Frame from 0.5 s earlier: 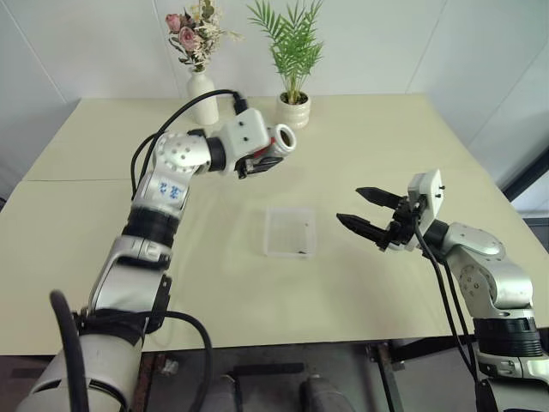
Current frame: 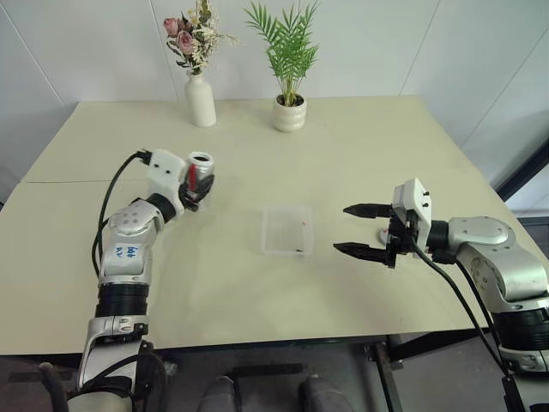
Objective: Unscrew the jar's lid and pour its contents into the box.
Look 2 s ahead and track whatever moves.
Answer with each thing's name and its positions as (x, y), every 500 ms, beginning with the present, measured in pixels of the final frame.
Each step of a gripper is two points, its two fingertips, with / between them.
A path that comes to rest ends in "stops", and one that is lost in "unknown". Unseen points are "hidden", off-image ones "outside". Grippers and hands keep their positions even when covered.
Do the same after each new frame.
silver jar with red stripe: (199, 179) (192, 189) (184, 195) (177, 198) (175, 200)
left gripper: (188, 170)/(214, 175) (179, 176)/(206, 180) (171, 180)/(200, 186) (164, 180)/(197, 195) (158, 212)/(185, 241)
right gripper: (342, 210)/(333, 245) (342, 218)/(332, 252) (342, 220)/(330, 254) (341, 221)/(329, 255) (350, 222)/(340, 258)

